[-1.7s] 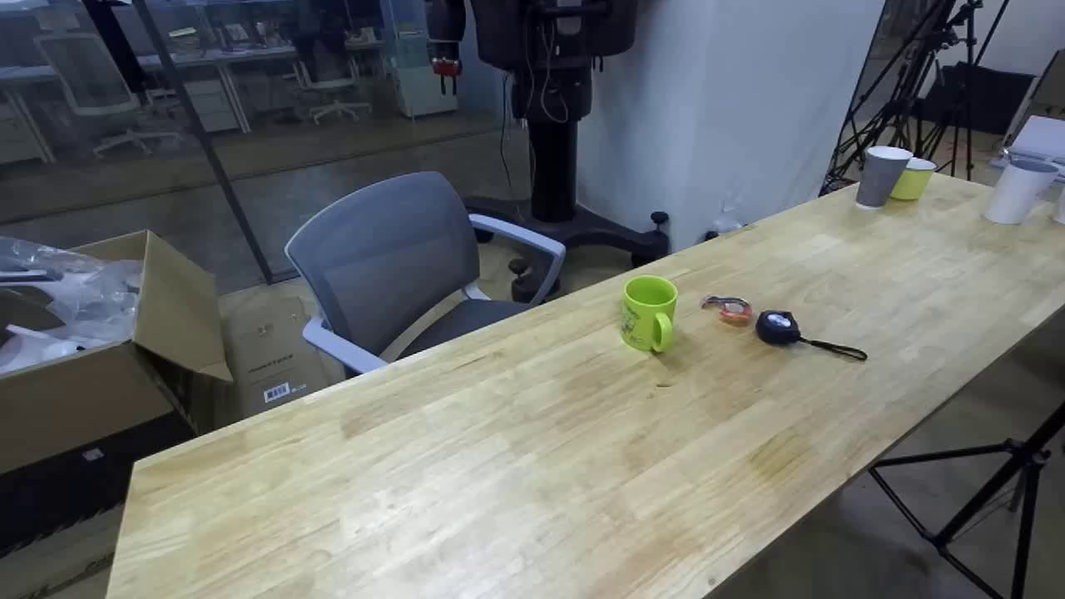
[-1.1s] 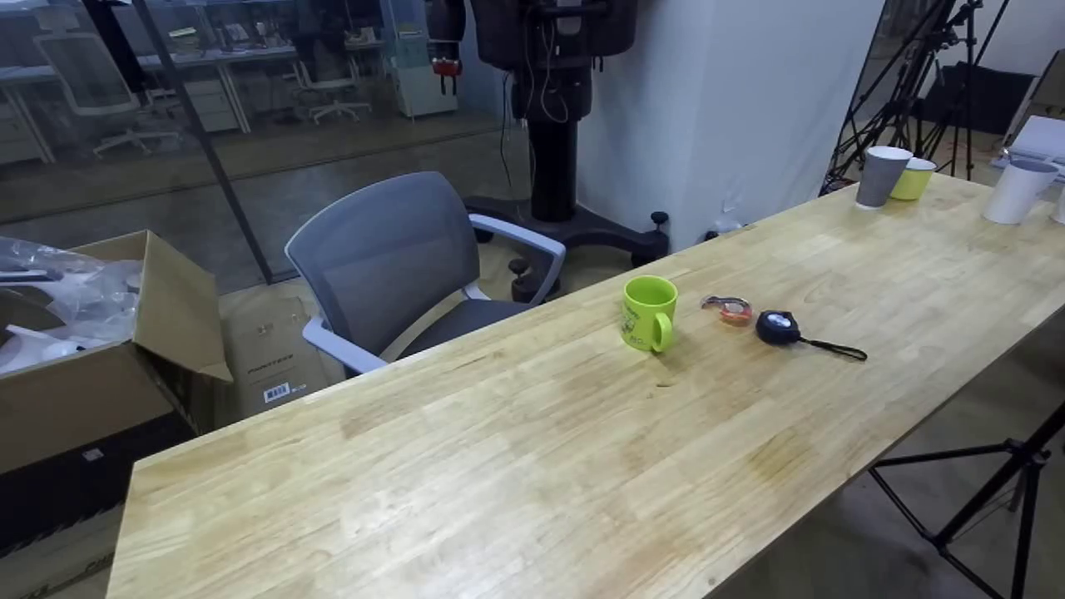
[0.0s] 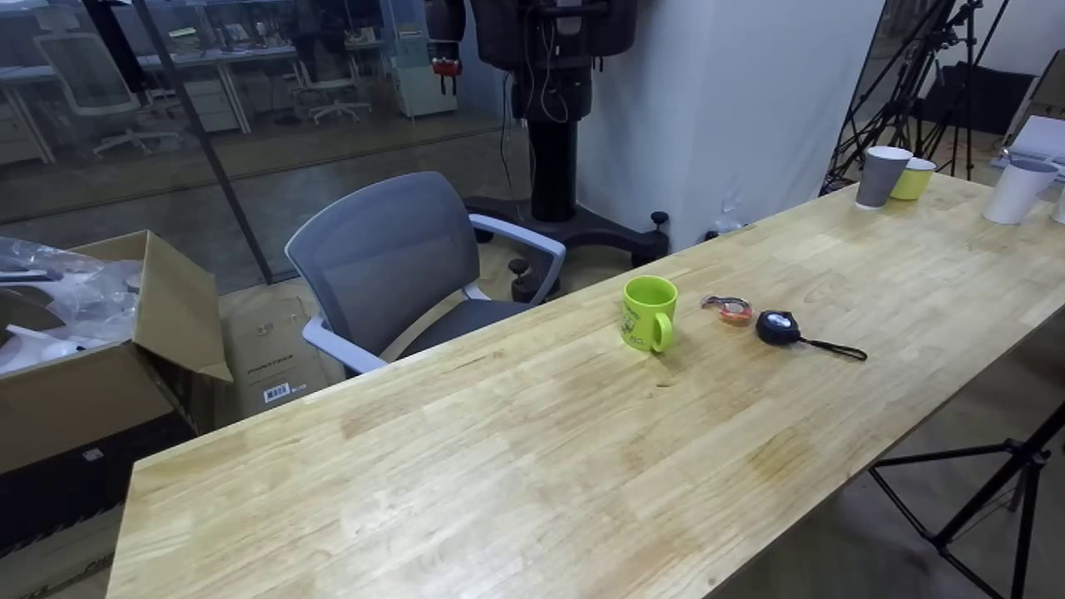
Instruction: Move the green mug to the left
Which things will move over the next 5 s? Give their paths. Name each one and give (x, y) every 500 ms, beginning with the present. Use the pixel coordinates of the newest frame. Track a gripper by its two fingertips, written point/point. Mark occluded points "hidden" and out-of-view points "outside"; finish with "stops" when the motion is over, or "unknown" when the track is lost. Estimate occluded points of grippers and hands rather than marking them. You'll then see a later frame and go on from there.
gripper: outside outside/(1013, 116) (1009, 133)/(942, 151) (962, 139)/(901, 155) (968, 134)/(910, 152) (968, 135)/(910, 152) (954, 143)/(898, 160) (859, 171)/(812, 191) (786, 200)/(743, 221) (764, 221)/(729, 242) (721, 227)/(687, 248)

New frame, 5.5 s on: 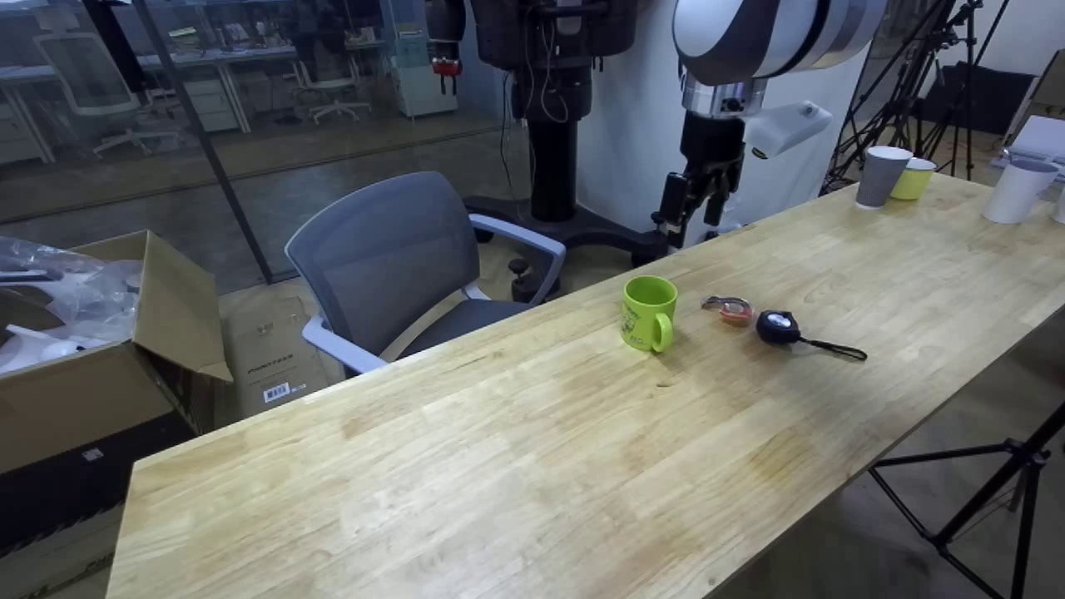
green mug: (649, 314) (649, 314) (649, 314) (649, 314) (649, 314) (649, 314) (649, 314) (649, 314) (649, 314) (646, 304) (643, 293)
gripper: (709, 224)/(675, 244) (711, 226)/(678, 247) (711, 226)/(678, 247) (707, 238)/(674, 259) (686, 266)/(656, 289) (661, 268)/(633, 291) (650, 282)/(622, 305) (641, 301)/(619, 321) (640, 318)/(632, 325) (636, 310)/(632, 313) (631, 292)/(628, 295)

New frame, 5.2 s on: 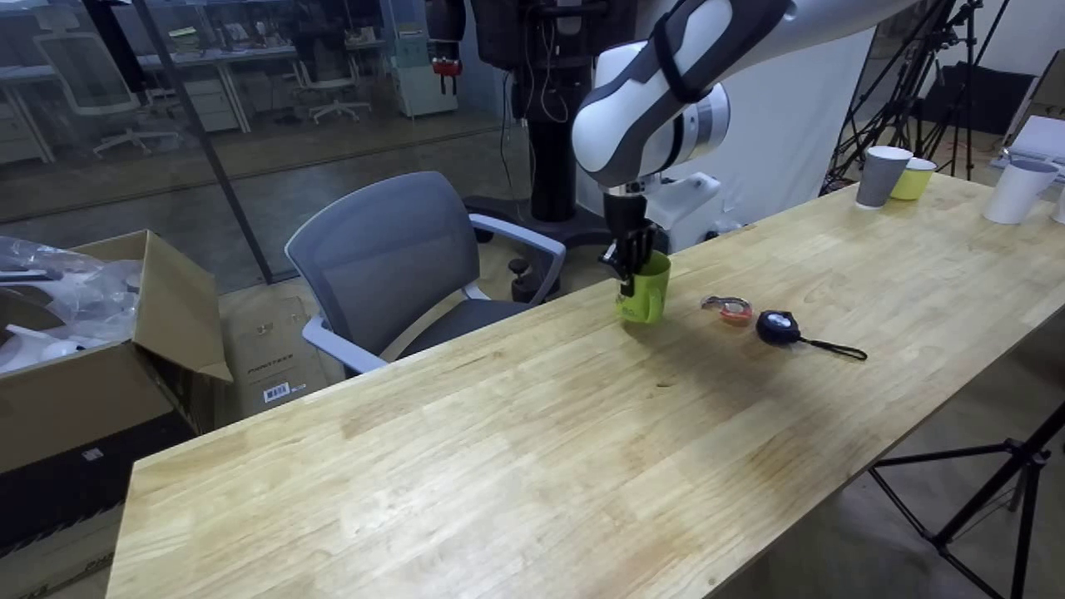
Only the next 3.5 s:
green mug: (642, 288) (635, 289) (591, 309) (580, 330) (583, 337) (588, 341) stops
gripper: (631, 291)/(628, 294) (629, 292)/(626, 294) (578, 313)/(575, 316) (565, 338)/(562, 341) (575, 347)/(572, 351) (578, 349)/(575, 353) (589, 336)/(575, 353) (585, 275)/(558, 307)

